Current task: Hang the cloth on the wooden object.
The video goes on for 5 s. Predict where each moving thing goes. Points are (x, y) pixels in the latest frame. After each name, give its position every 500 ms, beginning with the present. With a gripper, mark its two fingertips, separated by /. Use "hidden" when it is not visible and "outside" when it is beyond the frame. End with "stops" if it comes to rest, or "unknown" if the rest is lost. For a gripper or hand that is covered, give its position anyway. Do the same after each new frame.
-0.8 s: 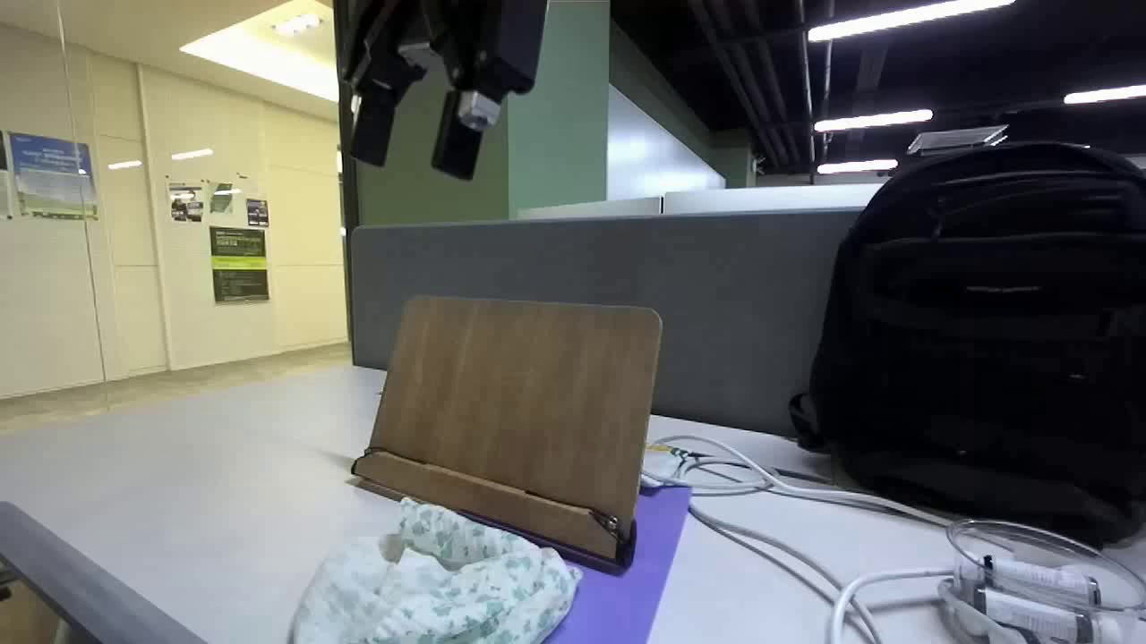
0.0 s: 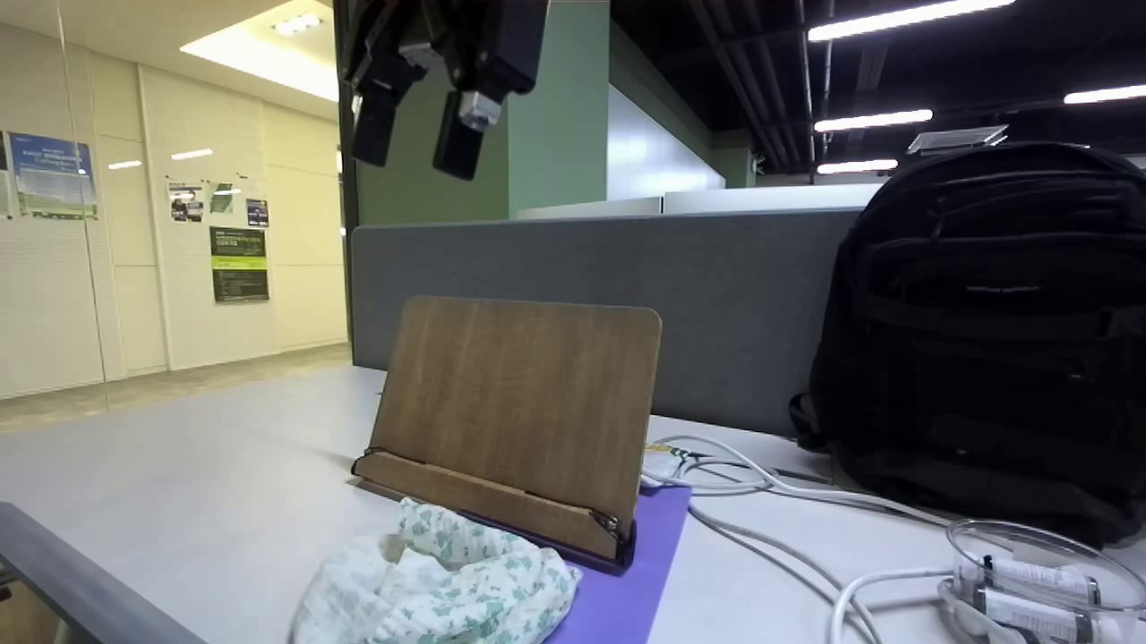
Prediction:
gripper: (450, 173)/(369, 162) (467, 247)/(391, 232) (491, 388)/(426, 367) (474, 491)/(415, 463) (439, 554)/(382, 517) (418, 563)/(351, 532) (395, 596)/(318, 570) (465, 582)/(373, 582) outside/(347, 639) outside (403, 591)/(402, 591)

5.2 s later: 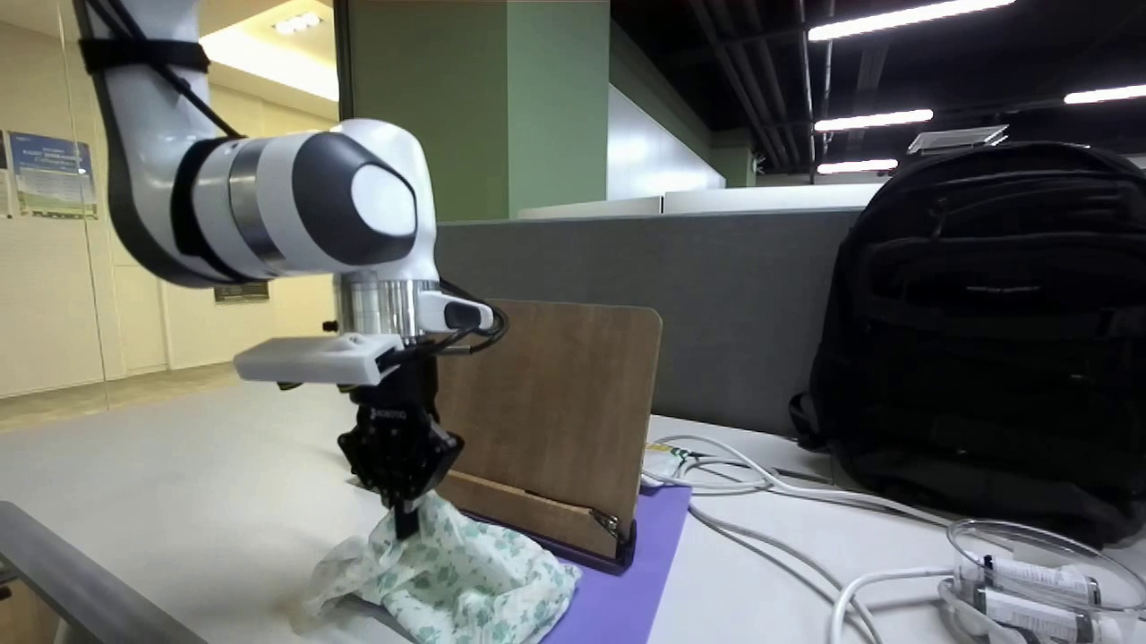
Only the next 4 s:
white cloth with green floral print: (455, 574) (488, 455) (485, 414) (479, 378) (476, 377) (476, 377) (487, 345) (498, 349) (497, 366)
gripper: (407, 533)/(406, 533) (468, 354)/(467, 354) (486, 277)/(485, 277) (499, 263)/(498, 263) (497, 265)/(496, 265) (497, 267)/(496, 267) (521, 243)/(521, 243) (554, 245)/(552, 246) (575, 259)/(551, 261)

